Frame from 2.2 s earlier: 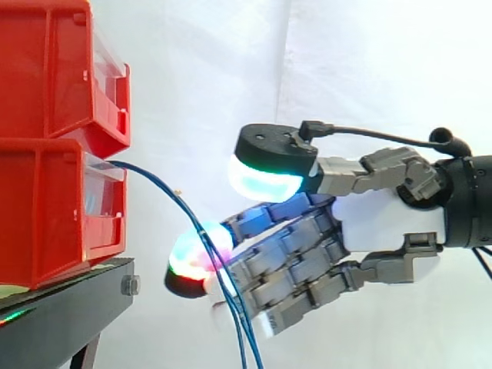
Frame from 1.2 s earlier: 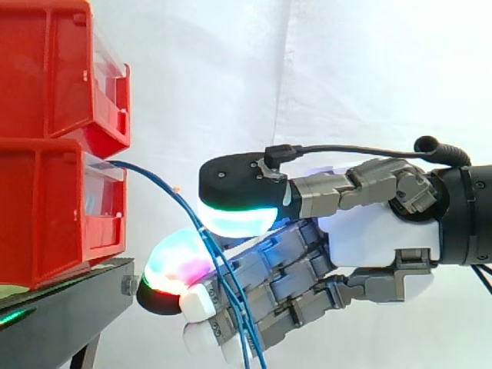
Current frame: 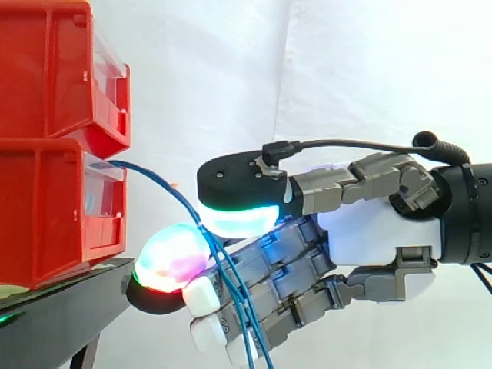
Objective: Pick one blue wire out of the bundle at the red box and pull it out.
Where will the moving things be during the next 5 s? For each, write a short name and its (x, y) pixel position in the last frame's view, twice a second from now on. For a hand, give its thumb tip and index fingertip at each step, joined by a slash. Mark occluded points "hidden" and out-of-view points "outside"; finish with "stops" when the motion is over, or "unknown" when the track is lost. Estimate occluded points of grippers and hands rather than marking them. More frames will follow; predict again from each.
blue wire: (213, 240) (216, 239) (219, 238) (225, 234) (231, 226) (248, 216) (272, 210) (284, 208) (289, 206) (258, 220) (218, 238)
blue wire with short tape tag: (210, 241) (213, 240) (217, 239) (223, 237) (235, 233) (254, 223) (276, 215) (288, 212) (293, 211) (259, 223) (215, 238)
blue wire with long tape tag: (208, 241) (211, 240) (213, 239) (219, 235) (228, 226) (245, 214) (266, 206) (278, 203) (283, 204) (253, 220) (213, 240)
five-fingered robot hand: (210, 216)/(163, 265) (219, 215)/(174, 265) (229, 214)/(186, 265) (234, 216)/(193, 259) (236, 214)/(197, 242) (255, 210)/(219, 232) (277, 199)/(245, 224) (286, 190)/(258, 220) (290, 185)/(266, 220) (278, 177)/(250, 227) (263, 167)/(228, 236)

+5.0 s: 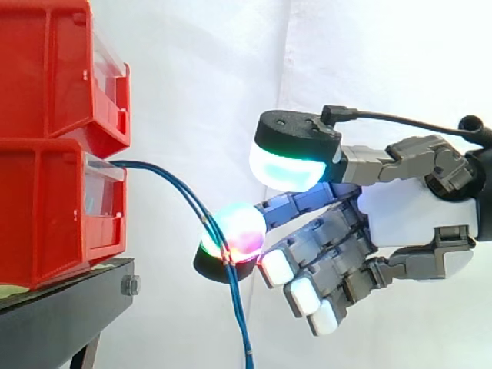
blue wire: (218, 238) (216, 238) (218, 238) (219, 238) (225, 235) (232, 232) (241, 227) (255, 221) (258, 222) (282, 212) (311, 194)
blue wire with short tape tag: (215, 238) (212, 241) (214, 240) (216, 240) (221, 238) (229, 234) (237, 230) (249, 225) (255, 222) (279, 206) (306, 190)
blue wire with long tape tag: (213, 240) (206, 244) (210, 243) (213, 242) (210, 242) (206, 243) stops
five-fingered robot hand: (263, 167)/(228, 236) (265, 205)/(229, 273) (257, 224)/(218, 290) (256, 234)/(220, 292) (252, 235)/(219, 278) (245, 231)/(215, 257) (251, 216)/(225, 253) (266, 203)/(246, 255) (269, 218)/(252, 251) (286, 203)/(273, 231) (318, 185)/(304, 214)

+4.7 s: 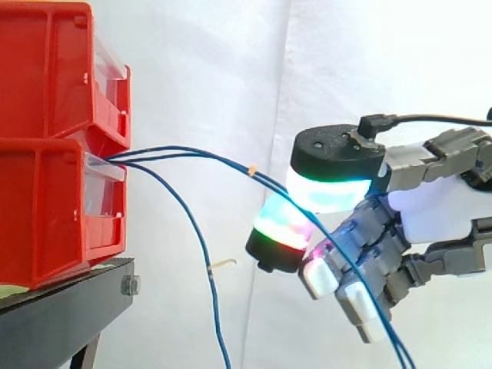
blue wire: (297, 206) (321, 186) (330, 169) (322, 166) (311, 172) (304, 171) (302, 159) (302, 151) (304, 147) stops
blue wire with short tape tag: (292, 198) (316, 184) (319, 182) (293, 198) (256, 221) (233, 235) (229, 236) (225, 237) stops
five-fingered robot hand: (298, 192)/(285, 220) (331, 180)/(316, 210) (353, 170)/(337, 200) (365, 173)/(349, 201) (377, 183)/(360, 210) (393, 184)/(375, 210) (415, 168)/(396, 196) (427, 159)/(409, 187) stops

